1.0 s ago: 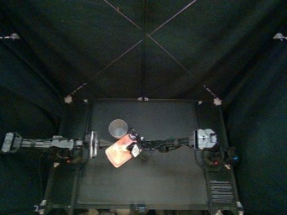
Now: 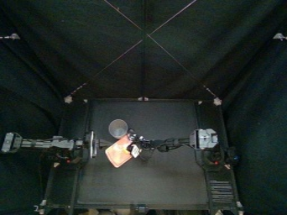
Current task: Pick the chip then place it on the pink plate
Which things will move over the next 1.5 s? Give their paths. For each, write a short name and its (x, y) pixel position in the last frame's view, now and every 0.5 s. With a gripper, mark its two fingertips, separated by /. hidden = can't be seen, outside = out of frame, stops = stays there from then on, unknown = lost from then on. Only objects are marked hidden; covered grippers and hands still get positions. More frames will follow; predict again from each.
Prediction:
right gripper: (126, 149)/(130, 154) (141, 142)/(142, 144) (154, 149)/(154, 151) (159, 154)/(159, 157)

